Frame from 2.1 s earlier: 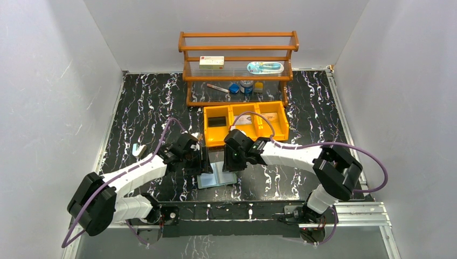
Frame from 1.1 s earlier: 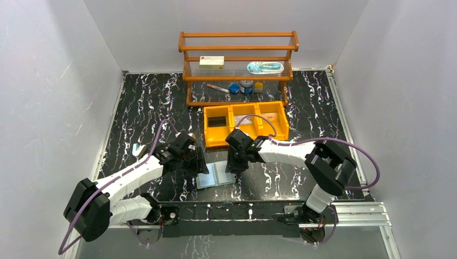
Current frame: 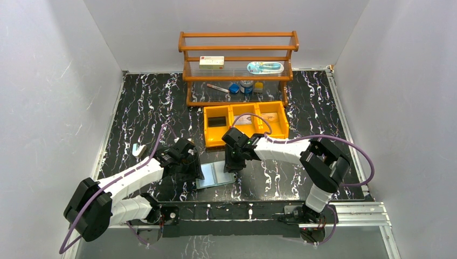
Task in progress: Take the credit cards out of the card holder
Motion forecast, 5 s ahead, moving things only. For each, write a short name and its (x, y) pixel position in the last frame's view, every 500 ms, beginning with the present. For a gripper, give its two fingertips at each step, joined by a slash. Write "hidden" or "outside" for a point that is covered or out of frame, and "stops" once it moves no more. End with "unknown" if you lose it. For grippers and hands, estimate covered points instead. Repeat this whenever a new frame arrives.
right gripper: (224, 172)/(233, 172) (223, 170)/(232, 171) (214, 168)/(224, 168) (207, 174)/(215, 174) (218, 163)/(229, 164) (223, 166)/(234, 168) (224, 169)/(234, 171) (225, 170)/(235, 172) (224, 170)/(233, 172) stops

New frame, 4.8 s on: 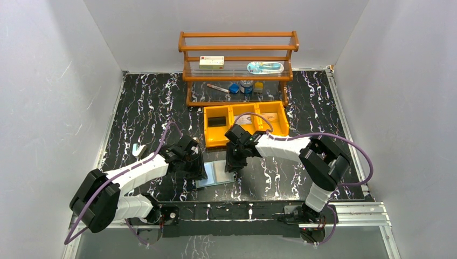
right gripper: (225, 172)/(232, 172) (221, 169)/(228, 169) (217, 166)/(223, 167) (214, 167)/(220, 167) (212, 168)/(219, 169) (218, 167)/(229, 168) stops

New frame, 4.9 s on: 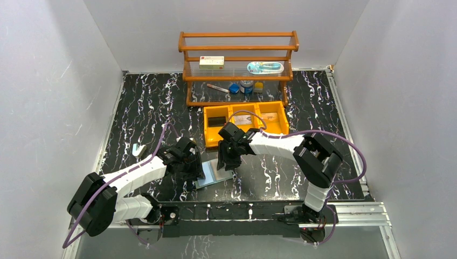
left gripper: (195, 180)/(205, 178) (195, 180)/(205, 178) (195, 180)/(205, 178) (195, 180)/(205, 178) (195, 180)/(205, 178) (195, 180)/(205, 178) (195, 180)/(205, 178) (195, 180)/(205, 178) (193, 179)/(203, 177) (186, 177)/(194, 173) (188, 172)/(197, 167)
right gripper: (217, 170)/(226, 170) (218, 168)/(228, 169) (219, 168)/(229, 169) (219, 168)/(229, 169) (218, 167)/(228, 168) (217, 168)/(227, 168) (218, 169)/(227, 169) (216, 170)/(224, 170) (207, 168)/(215, 169) (202, 172)/(210, 173) (206, 165)/(215, 166)

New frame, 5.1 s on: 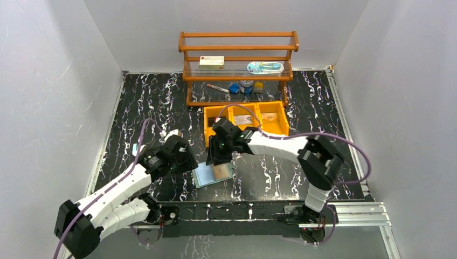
left gripper: (189, 171)/(198, 166) (203, 170)/(214, 167) (207, 174)/(217, 171) (210, 176)/(217, 174) (206, 175)/(216, 172) (204, 172)/(215, 168) (209, 172)/(217, 169) (209, 174)/(215, 172) (208, 174)/(212, 172) (205, 173)/(209, 172) (203, 173)/(206, 172)
right gripper: (206, 164)/(216, 165) (219, 166)/(228, 167) (223, 169)/(231, 170) (225, 171)/(231, 171) (225, 171)/(231, 172) (225, 172)/(231, 172) (225, 172)/(231, 172) (225, 172)/(231, 172) (224, 172)/(230, 172) (221, 170)/(226, 171) (216, 168)/(222, 169)

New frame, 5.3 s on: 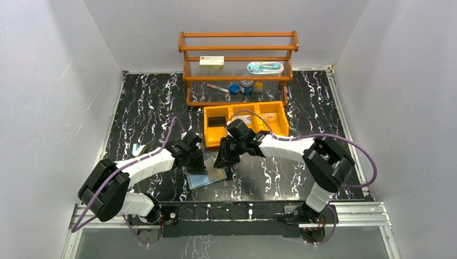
light blue card holder: (206, 173) (206, 173) (206, 174) (207, 174) (209, 173) (211, 172) (217, 168) stops
left gripper: (202, 174)/(206, 172) (198, 176)/(203, 173) (193, 177)/(200, 174) (190, 179)/(198, 176) (190, 182)/(196, 180) (192, 182)/(198, 180) (196, 178)/(203, 176) (193, 175)/(201, 172) (199, 170)/(208, 168) (200, 174)/(206, 172) (201, 175)/(207, 173)

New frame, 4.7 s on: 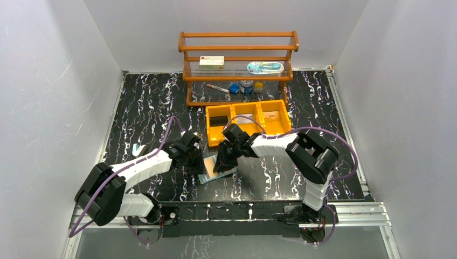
gold credit card: (211, 167) (215, 169) (218, 172) (220, 173) (219, 172) (218, 172) (220, 172) (225, 171) (224, 166) stops
left gripper: (200, 174)/(206, 172) (201, 175)/(207, 173) (202, 173)/(208, 172) (206, 170)/(213, 170) (209, 175)/(215, 174) (209, 177)/(213, 177) (207, 177)/(211, 176) (206, 177)/(211, 176) (203, 169)/(215, 166) (208, 168)/(218, 165) (214, 169)/(221, 165)
right gripper: (214, 172)/(219, 172) (218, 174)/(223, 174) (222, 177)/(226, 177) (223, 178)/(227, 179) (221, 176)/(226, 178) (219, 171)/(224, 174) (221, 169)/(225, 171) (224, 168)/(228, 170) (224, 164)/(227, 165) stops

